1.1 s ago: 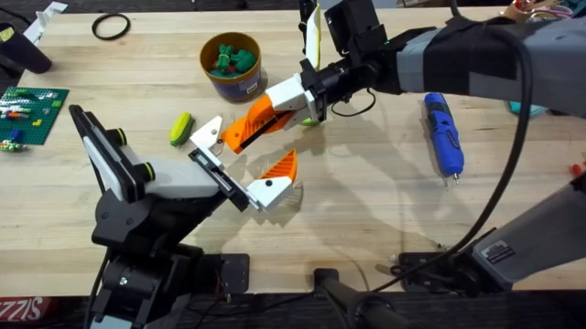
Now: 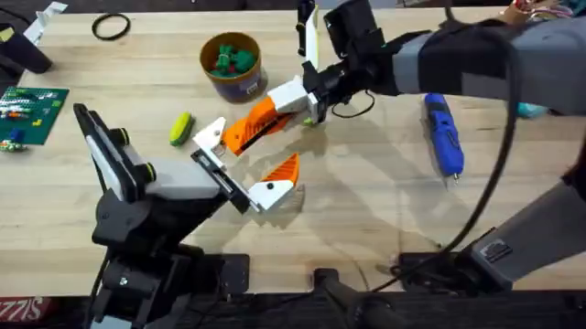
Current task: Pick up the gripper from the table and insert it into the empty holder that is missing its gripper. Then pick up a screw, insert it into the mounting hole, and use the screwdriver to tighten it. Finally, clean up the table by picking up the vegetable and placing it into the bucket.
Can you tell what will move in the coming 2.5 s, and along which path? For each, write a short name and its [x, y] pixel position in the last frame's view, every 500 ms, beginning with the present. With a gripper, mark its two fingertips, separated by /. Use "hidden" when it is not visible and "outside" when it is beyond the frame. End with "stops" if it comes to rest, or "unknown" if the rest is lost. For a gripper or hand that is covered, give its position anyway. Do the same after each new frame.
left gripper: [223, 117]/[298, 153] [238, 119]/[298, 153] [253, 121]/[298, 154] [260, 122]/[299, 155] stops
right gripper: [240, 144]/[252, 140] [232, 145]/[246, 141] [225, 146]/[240, 142] [223, 141]/[240, 143] [226, 133]/[245, 143] [228, 124]/[250, 143]

